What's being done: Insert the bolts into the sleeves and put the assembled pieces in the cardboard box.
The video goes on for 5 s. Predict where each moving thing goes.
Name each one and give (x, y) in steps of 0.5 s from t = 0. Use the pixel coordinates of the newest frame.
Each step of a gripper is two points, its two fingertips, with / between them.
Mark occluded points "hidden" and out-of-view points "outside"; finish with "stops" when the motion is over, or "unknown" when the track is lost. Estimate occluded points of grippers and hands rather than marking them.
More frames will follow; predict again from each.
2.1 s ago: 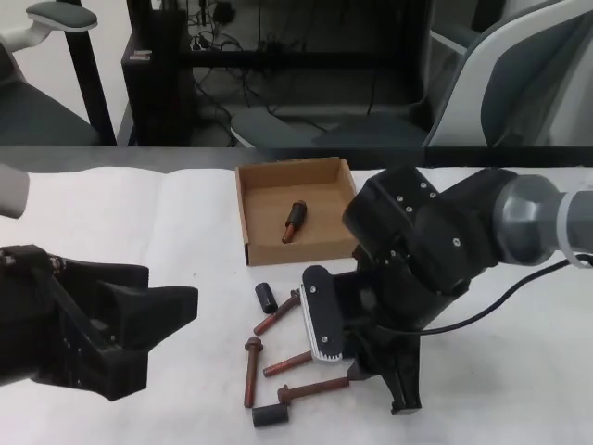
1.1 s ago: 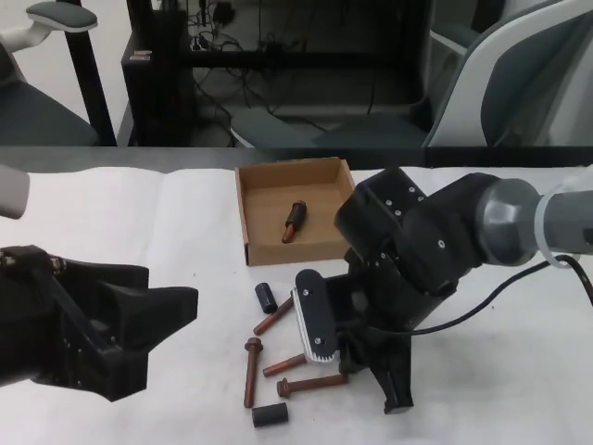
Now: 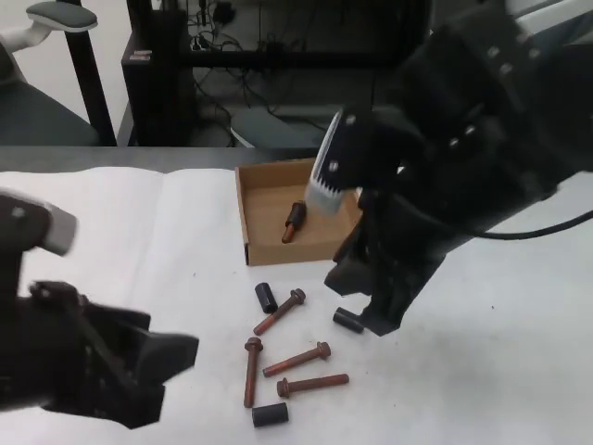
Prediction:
rusty bolt: (251, 372) (251, 372) (251, 372) (251, 372) (251, 372) (251, 372) (251, 372) (251, 372) (250, 374) (253, 372) (264, 339)
black sleeve: hidden (390, 326) (406, 337) (397, 327) (396, 328) (396, 328) (396, 329) (396, 329) (399, 324) (409, 316) (416, 318)
robot's left gripper: (141, 319)/(187, 344) (202, 347)/(238, 360) (246, 333)/(272, 338) (219, 355)/(269, 359) (219, 367)/(267, 371) (238, 354)/(275, 354) (244, 351)/(280, 351) (244, 357)/(279, 355) (245, 363)/(267, 362) (242, 365)/(264, 364) (262, 315)/(284, 314)
robot's right gripper: (339, 284)/(346, 263) (367, 323)/(378, 302) (386, 334)/(400, 314) (377, 322)/(391, 302) (377, 322)/(390, 302) (376, 324)/(389, 304) (376, 324)/(389, 304) (376, 325)/(388, 303) (376, 325)/(388, 303) (393, 306)/(406, 286) (400, 317)/(413, 298)

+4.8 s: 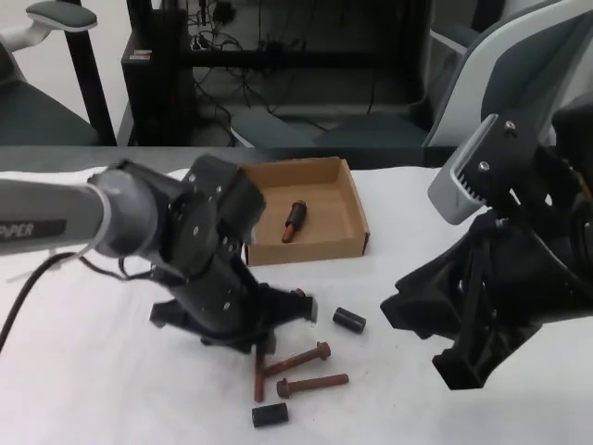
rusty bolt: (259, 363) (270, 301) (247, 342) (244, 373) (244, 373) (244, 373) (244, 373) (244, 373) (240, 372) (239, 350) (243, 314)
black sleeve: (414, 314) (419, 323) (419, 323) (419, 323) (419, 323) (419, 323) (419, 323) (421, 320) (423, 317) (424, 317) (418, 299)
robot's left gripper: (253, 347)/(274, 346) (261, 279)/(283, 279) (241, 315)/(263, 319) (243, 356)/(264, 360) (238, 357)/(274, 362) (225, 372)/(271, 377) (229, 371)/(260, 374) (235, 358)/(266, 361) (241, 360)/(254, 361) (244, 358)/(253, 359) (243, 283)/(253, 284)
robot's right gripper: (396, 309)/(409, 290) (401, 319)/(414, 299) (401, 319)/(414, 299) (401, 319)/(414, 299) (401, 319)/(414, 299) (401, 319)/(414, 299) (401, 319)/(414, 299) (401, 319)/(413, 299) (405, 315)/(418, 295) (406, 315)/(419, 294) (415, 297)/(431, 280)

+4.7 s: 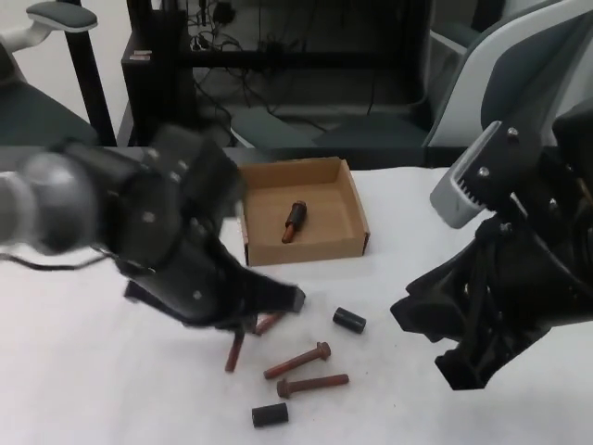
rusty bolt: (239, 335) (246, 299) (221, 186) (211, 156) (216, 155) (250, 185) (276, 206) (271, 186) (268, 179) (277, 182) (284, 185)
black sleeve: (424, 316) (414, 287) (357, 275) (311, 282) (293, 282) (283, 292) (277, 299) (282, 302) (287, 289) (281, 272) (281, 271)
robot's left gripper: (245, 326)/(255, 327) (245, 281)/(255, 281) (217, 165)/(225, 164) (203, 139)/(209, 137) (210, 135)/(215, 132) (244, 147)/(249, 146) (276, 184)/(281, 185) (271, 168)/(277, 168) (266, 161)/(272, 159) (273, 162)/(279, 160) (281, 164)/(288, 162)
robot's right gripper: (406, 313)/(420, 294) (400, 281)/(416, 265) (343, 261)/(358, 249) (296, 262)/(311, 250) (277, 274)/(290, 261) (265, 278)/(278, 266) (261, 286)/(274, 275) (265, 290)/(279, 279) (272, 278)/(287, 269) (270, 255)/(286, 248) (266, 257)/(282, 250)

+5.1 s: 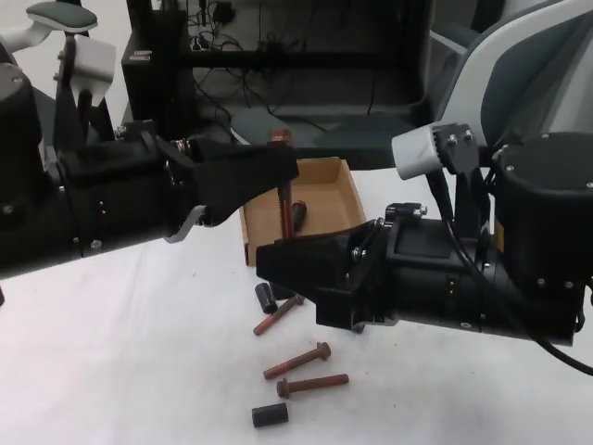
rusty bolt: (284, 185) (280, 192) (277, 193) (275, 191) (275, 189) (278, 191) (284, 197) (290, 202) (294, 212) (304, 222) (308, 241)
black sleeve: (281, 272) (282, 277) (290, 266) (290, 262) (288, 260) (289, 255) (292, 249) (294, 243) (298, 241) (304, 226) (307, 231)
robot's left gripper: (281, 163)/(288, 162) (277, 171)/(284, 170) (275, 171)/(282, 170) (270, 168)/(277, 167) (270, 169)/(277, 166) (270, 167)/(277, 164) (270, 165)/(277, 162) (290, 178)/(297, 176) (291, 200)/(298, 198) (287, 183)/(330, 175) (283, 146)/(328, 133)
robot's right gripper: (267, 260)/(283, 253) (268, 264)/(284, 257) (280, 253)/(296, 247) (279, 250)/(295, 245) (275, 250)/(291, 245) (274, 246)/(290, 241) (276, 242)/(292, 237) (280, 237)/(296, 233) (288, 228)/(304, 224) (292, 214)/(308, 211) (293, 215)/(309, 212)

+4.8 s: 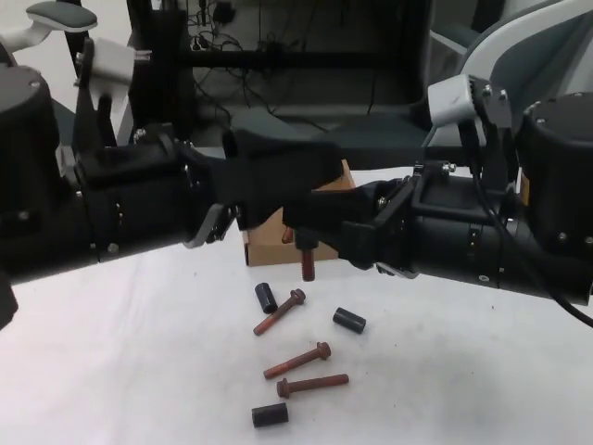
rusty bolt: (306, 230) (311, 257) (338, 239) (330, 215) (322, 190) (323, 216) (322, 221) stops
black sleeve: (305, 221) (309, 248) (336, 232) (328, 207) (320, 183) (321, 210) (320, 217) stops
robot's left gripper: (290, 173)/(334, 161) (257, 143)/(300, 130) (218, 193)/(234, 187) (192, 220)/(192, 220) (90, 286)/(90, 286) (89, 315)/(90, 315) (89, 315)/(89, 315) (92, 263)/(92, 263) (127, 276)/(128, 276) (148, 258)/(148, 258) (170, 300)/(184, 315)
robot's right gripper: (292, 211)/(308, 208) (298, 237)/(314, 233) (326, 222)/(342, 219) (291, 184)/(305, 183) (312, 173)/(326, 172) (316, 205)/(329, 204) (298, 202)/(331, 202) (316, 173)/(354, 166) (439, 279)/(483, 265) (462, 282)/(507, 266) (455, 290)/(500, 273)

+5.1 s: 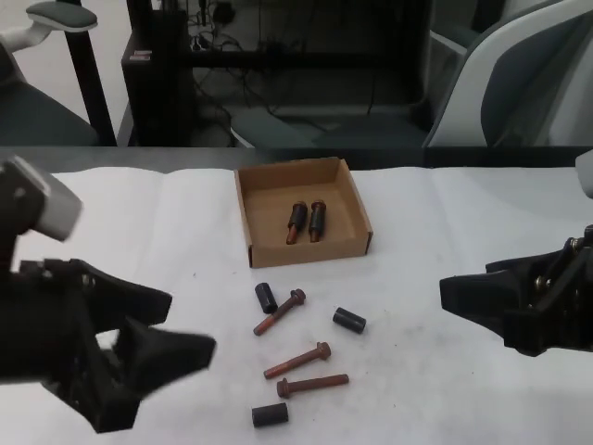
robot's left gripper: (164, 303)/(200, 343) (185, 319)/(191, 325) (177, 302)/(181, 305) (173, 298)/(177, 301) (173, 298)/(177, 301) (173, 298)/(177, 301) (173, 298)/(177, 301) (173, 298)/(177, 301) (167, 333)/(170, 336) (166, 334)/(169, 337) (177, 340)/(186, 351)
robot's right gripper: (455, 290)/(500, 273) (432, 319)/(465, 303) (373, 357)/(384, 328) (356, 320)/(363, 290) (352, 324)/(362, 283) (351, 339)/(361, 298) (350, 343)/(360, 303) (340, 318)/(345, 302) (340, 307)/(348, 292) (344, 297)/(357, 281) (343, 282)/(360, 269)

